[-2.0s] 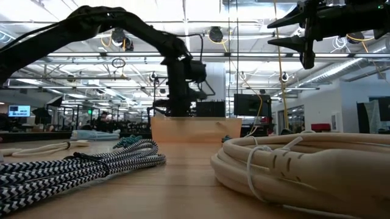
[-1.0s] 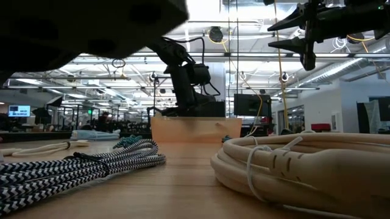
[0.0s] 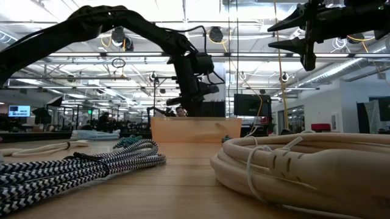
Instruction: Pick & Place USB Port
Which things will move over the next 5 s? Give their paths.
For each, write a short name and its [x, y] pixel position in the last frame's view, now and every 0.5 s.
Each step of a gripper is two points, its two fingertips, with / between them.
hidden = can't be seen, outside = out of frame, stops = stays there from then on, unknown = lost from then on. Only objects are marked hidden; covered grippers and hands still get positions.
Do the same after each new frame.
robot's left gripper: [198, 121]/[198, 121] [179, 119]/[179, 119] [181, 77]/[181, 77] [172, 49]/[172, 49] [150, 55]/[150, 55] [136, 60]/[136, 60] [139, 59]/[139, 59] stops
robot's right gripper: [268, 32]/[268, 45] [268, 32]/[269, 45] [268, 33]/[269, 46] [268, 32]/[269, 45] [267, 33]/[268, 46] [263, 45]/[264, 58] [255, 88]/[262, 100] [211, 16]/[211, 30] outside outside [230, 77]/[242, 82]

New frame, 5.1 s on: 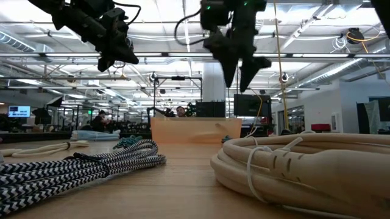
teal bundled cable: [238, 142] [238, 142] [238, 142] [238, 134] [242, 94] [244, 70] hidden hidden hidden hidden hidden
robot's left gripper: [139, 62]/[139, 62] [139, 62]/[139, 62] [139, 62]/[139, 62] [138, 63]/[138, 63] [138, 64]/[138, 63] [137, 64]/[137, 64] [137, 65]/[137, 64] [133, 69]/[133, 68] stops
robot's right gripper: [230, 89]/[243, 93] [223, 112]/[242, 113] [226, 133]/[245, 134] [232, 147]/[245, 148] [231, 129]/[233, 129] [274, 48]/[275, 49] outside outside outside outside outside

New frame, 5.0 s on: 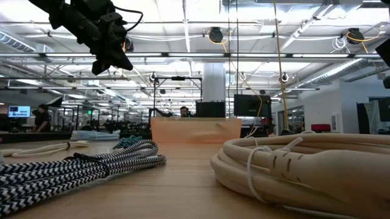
robot's left gripper: [133, 68]/[133, 68] [133, 69]/[133, 69] [133, 69]/[133, 69] [133, 69]/[133, 69] [133, 69]/[133, 69] [133, 69]/[133, 69] [133, 69]/[133, 69] [138, 65]/[138, 65] [147, 52]/[147, 52] [151, 43]/[151, 43] [151, 45]/[152, 44]
robot's right gripper: outside outside outside outside outside outside outside [299, 55]/[299, 55] [262, 50]/[262, 50] [254, 54]/[254, 54] [271, 77]/[272, 77]

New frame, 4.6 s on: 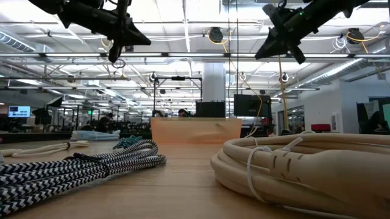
thin beige coiled USB cable: hidden hidden hidden hidden hidden hidden hidden [282, 88] [238, 84] [193, 79] [203, 72]
robot's left gripper: [151, 43]/[152, 43] [151, 45]/[152, 44] [152, 45]/[152, 44] [152, 43]/[153, 42] [154, 41]/[154, 40] [154, 40]/[155, 39] [154, 41]/[155, 40] [154, 41]/[155, 40] [155, 38]/[155, 37] [154, 31]/[154, 30] [149, 48]/[149, 47]
robot's right gripper: [255, 57]/[255, 57] [277, 83]/[279, 84] [289, 115]/[294, 114] [297, 132]/[300, 130] [303, 138]/[307, 136] [311, 148]/[314, 147] [309, 130]/[310, 130] [270, 72]/[271, 73] [210, 55]/[211, 57] [173, 66]/[174, 68] [199, 53]/[200, 54]

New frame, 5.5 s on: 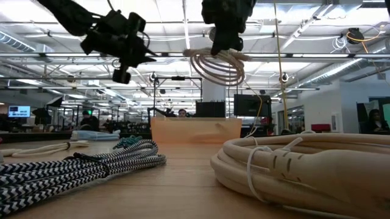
thin beige coiled USB cable: [218, 66] [218, 64] [216, 58] [214, 45] [213, 39] [212, 35] [213, 33] [213, 33] [212, 33] [214, 37] [211, 49]
robot's left gripper: [156, 59]/[157, 55] [176, 56]/[178, 51] [191, 47]/[194, 32] [192, 49]/[196, 34] [194, 44]/[197, 29] [199, 28]/[200, 12] [192, 23]/[192, 7] [191, 33]/[192, 17] [196, 28]/[197, 12] [200, 33]/[203, 16] [194, 52]/[199, 37]
robot's right gripper: [214, 55]/[214, 57] [215, 58]/[216, 59] [211, 53]/[211, 54] [205, 38]/[206, 38] [205, 38]/[206, 38] [202, 33]/[203, 34] [203, 32]/[204, 32] [202, 31]/[203, 31] [200, 30]/[201, 31] [201, 34]/[202, 36] [199, 38]/[201, 40]

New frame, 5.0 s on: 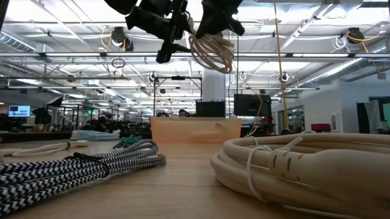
thin beige coiled USB cable: [211, 49] [207, 47] [208, 44] [208, 41] [204, 54] [196, 78] [188, 101] [180, 114] [175, 116] [182, 127] [186, 133]
robot's left gripper: [194, 52]/[199, 37] [195, 51]/[200, 35] [194, 48]/[197, 41] [196, 44]/[197, 41] [179, 64]/[179, 63] [185, 88]/[185, 87] [180, 100]/[181, 100] [167, 109]/[169, 108] [165, 111]/[173, 107] [160, 112]/[170, 110] [178, 98]/[184, 96]
robot's right gripper: [199, 38]/[201, 40] [195, 38]/[196, 39] [203, 43]/[204, 44] [202, 42]/[203, 43] [192, 10]/[197, 19] [207, 14]/[210, 20] [235, 20]/[237, 24] [239, 14]/[241, 16] [240, 14]/[241, 17] [240, 14]/[241, 17] [236, 13]/[237, 16]

